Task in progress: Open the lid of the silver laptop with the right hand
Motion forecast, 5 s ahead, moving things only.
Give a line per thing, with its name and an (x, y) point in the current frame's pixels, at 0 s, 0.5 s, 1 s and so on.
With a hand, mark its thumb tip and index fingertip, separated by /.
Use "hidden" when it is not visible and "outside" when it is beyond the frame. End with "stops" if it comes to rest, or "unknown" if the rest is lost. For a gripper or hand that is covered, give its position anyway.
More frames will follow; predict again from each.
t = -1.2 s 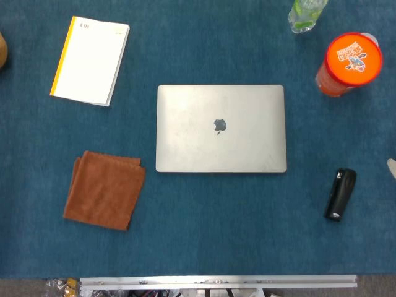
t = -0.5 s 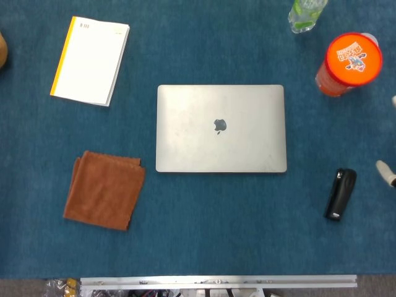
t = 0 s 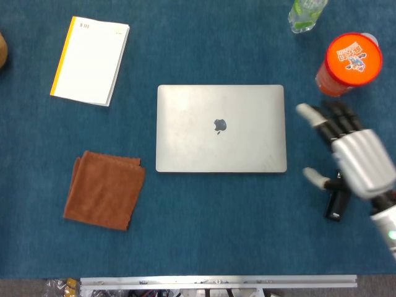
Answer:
silver laptop: (221, 129) (221, 129) (221, 129) (221, 129) (221, 129) (219, 122) (217, 115) (215, 109) (216, 105) stops
left hand: outside outside outside outside outside outside outside (2, 180)/(9, 143) (50, 186)/(67, 152) (93, 189)/(116, 156) (124, 186)/(149, 155)
right hand: (306, 171)/(299, 107) (255, 185)/(235, 124) (233, 187)/(207, 130) (227, 182)/(201, 128) (224, 177)/(198, 124) (219, 168)/(195, 122) (215, 155)/(191, 114) (212, 141)/(188, 100) (213, 131)/(188, 89) (214, 125)/(189, 81) (216, 119)/(193, 75)

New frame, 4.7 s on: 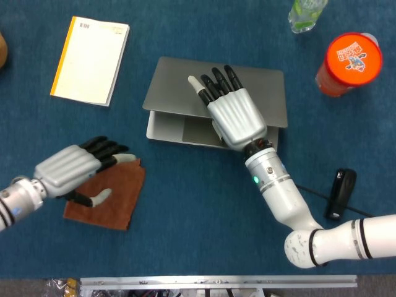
silver laptop: (216, 104) (218, 103) (219, 103) (220, 103) (219, 101) (220, 88) (221, 77) (222, 74) stops
left hand: (110, 191)/(134, 157) (134, 183)/(158, 153) (147, 176)/(171, 148) (148, 177)/(170, 149) (147, 177)/(169, 149) (147, 176)/(168, 148) (146, 175)/(167, 147) (145, 173)/(166, 145) (123, 156)/(142, 122) (63, 135)/(80, 94) (5, 135)/(12, 89)
right hand: (214, 123)/(190, 78) (218, 117)/(195, 72) (218, 116)/(196, 71) (224, 104)/(203, 55) (241, 75)/(225, 24) (253, 42)/(243, 1) (254, 26)/(245, 0) (253, 20)/(245, 0) (252, 34)/(242, 0) (311, 70)/(304, 9) (371, 109)/(375, 48)

